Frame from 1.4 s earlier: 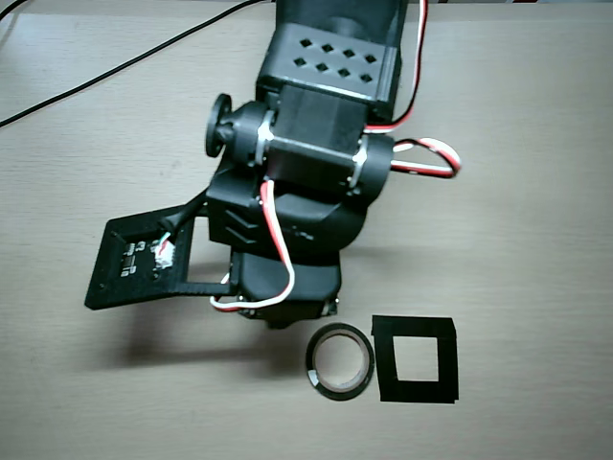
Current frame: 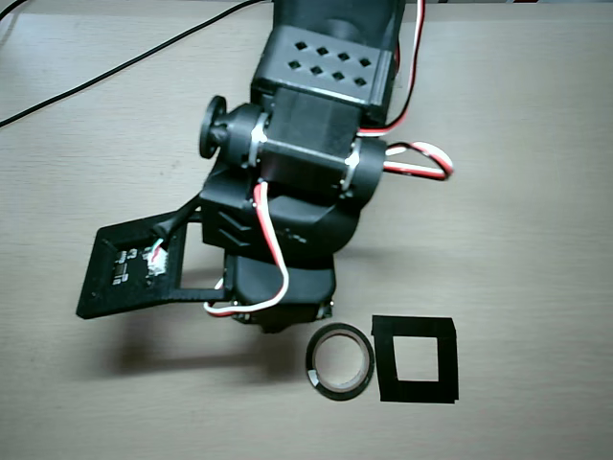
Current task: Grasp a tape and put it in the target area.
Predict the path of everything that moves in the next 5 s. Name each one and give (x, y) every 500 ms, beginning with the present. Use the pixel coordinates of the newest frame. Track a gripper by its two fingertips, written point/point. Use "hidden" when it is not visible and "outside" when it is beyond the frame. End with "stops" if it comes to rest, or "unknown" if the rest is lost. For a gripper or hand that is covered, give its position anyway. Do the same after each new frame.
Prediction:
black tape roll: (340, 361) (340, 361) (340, 361) (340, 363) (343, 366) (352, 372) (360, 377) (381, 383) hidden hidden hidden
black robot gripper: (275, 328)/(276, 316) (306, 327)/(297, 293) (342, 351)/(322, 302) (337, 352)/(318, 312) (337, 353)/(321, 322) (345, 355)/(332, 330) (353, 357)/(343, 339) (385, 362)/(376, 348) (432, 364)/(421, 351) (416, 354)/(405, 341) (411, 353)/(396, 333)

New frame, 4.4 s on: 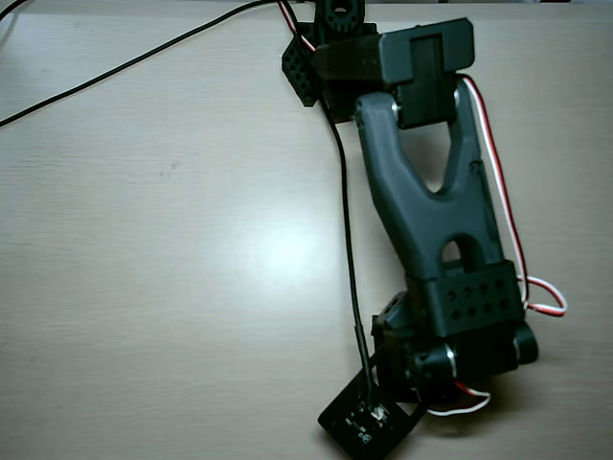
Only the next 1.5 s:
black robot gripper: (417, 355)/(407, 342) (411, 353)/(398, 335) (411, 355)/(386, 323) (359, 379)/(351, 332)

